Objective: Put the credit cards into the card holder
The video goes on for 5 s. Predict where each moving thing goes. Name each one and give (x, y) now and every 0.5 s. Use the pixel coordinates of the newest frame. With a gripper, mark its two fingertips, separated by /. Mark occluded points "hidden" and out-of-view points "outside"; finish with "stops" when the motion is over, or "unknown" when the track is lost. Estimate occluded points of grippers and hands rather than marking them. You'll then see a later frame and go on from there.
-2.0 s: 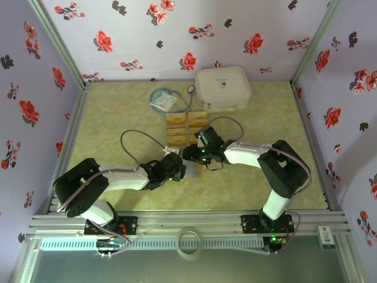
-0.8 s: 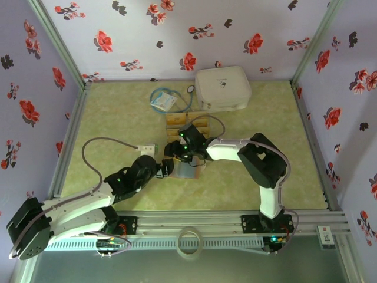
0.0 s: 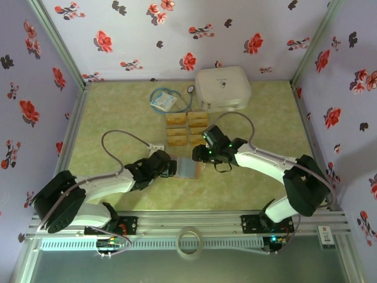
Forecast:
robot's left gripper: (154, 162)/(172, 163) (153, 164)/(171, 165) (156, 163)/(173, 164) (154, 161)/(174, 162) (151, 147)/(170, 140) (149, 141)/(162, 123) (150, 139)/(160, 117) (157, 136)/(167, 115) (157, 133)/(166, 112) (153, 135)/(164, 114) (149, 141)/(161, 121)
robot's right gripper: (195, 156)/(205, 157) (207, 164)/(207, 164) (212, 161)/(212, 161) (211, 160)/(218, 161) (199, 138)/(209, 136) (195, 139)/(204, 135) (193, 138)/(201, 133) (194, 139)/(202, 134) (194, 137)/(202, 132) stops

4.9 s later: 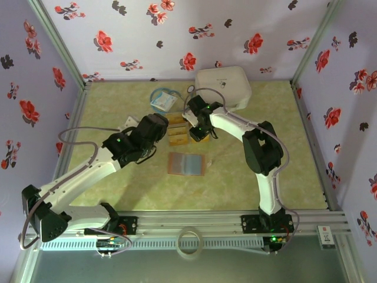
gold credit card: (200, 137) (202, 138) (203, 138) (202, 136) (199, 135) (203, 152) (200, 157) (193, 154) (193, 156) (192, 157) (191, 159)
clear tiered stand with gold cards: (188, 128) (191, 126) (194, 124) stops
robot's left gripper: (149, 140)/(160, 121) (149, 142)/(161, 123) (149, 142)/(162, 123) (137, 147)/(153, 131) (133, 148)/(155, 143) (145, 153)/(166, 154) (152, 158)/(172, 160) (154, 159)/(173, 161) (153, 163)/(172, 165) stops
robot's right gripper: (197, 138)/(201, 133) (197, 137)/(199, 136) (199, 137)/(199, 137) (197, 130)/(197, 130) (200, 135)/(200, 135) (207, 150)/(207, 150) (202, 155)/(202, 155) (196, 153)/(196, 153) (196, 155)/(196, 155) (194, 156)/(194, 156) (193, 157)/(193, 157)

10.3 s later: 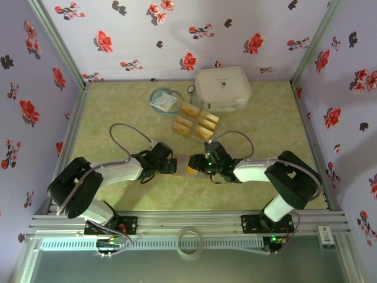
gold credit card: (192, 165) (193, 166) (193, 166) (193, 166) (193, 166) (192, 166) (189, 165) (184, 165) stops
robot's right gripper: (190, 162)/(196, 165) (191, 163)/(199, 164) (191, 163)/(199, 164) (203, 161)/(203, 161) (202, 163)/(202, 163) (201, 164)/(201, 164) (197, 164)/(197, 164) (191, 163)/(191, 163) (193, 159)/(193, 159) (192, 160)/(192, 160) (190, 162)/(190, 162)

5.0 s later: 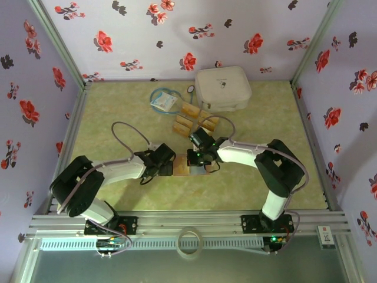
robot's left gripper: (146, 166)/(167, 167) (147, 166)/(168, 166) (148, 166)/(168, 167) (147, 165)/(168, 165) (147, 158)/(169, 158) (155, 158)/(176, 159) (167, 159)/(187, 161) (169, 159)/(189, 161) (169, 161)/(189, 164) stops
robot's right gripper: (190, 162)/(190, 162) (189, 162)/(189, 162) (185, 163)/(185, 163) (187, 149)/(198, 148) (209, 133)/(229, 135) (208, 151)/(208, 151) (201, 157)/(201, 157) (197, 161)/(197, 161) (196, 161)/(196, 161) (193, 159)/(198, 160) (194, 153)/(201, 154)

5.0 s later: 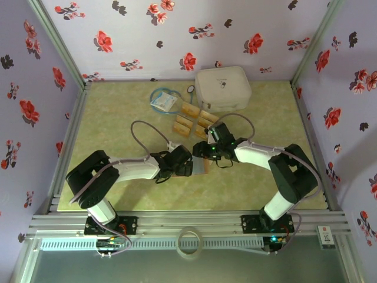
robot's left gripper: (168, 164)/(188, 166) (168, 164)/(188, 166) (168, 164)/(188, 166) (156, 157)/(177, 157) (146, 159)/(166, 157) (145, 162)/(166, 161) (153, 160)/(174, 161) (154, 163)/(174, 164) (153, 165)/(173, 166) (150, 159)/(171, 159) (143, 153)/(165, 151)
robot's right gripper: (194, 153)/(201, 154) (193, 156)/(200, 158) (190, 156)/(195, 157) (177, 151)/(185, 152) (169, 158)/(177, 159) (178, 151)/(186, 152) (195, 163)/(197, 163) (201, 167)/(201, 167) (201, 167)/(202, 167) (196, 139)/(214, 136) (199, 122)/(215, 116)

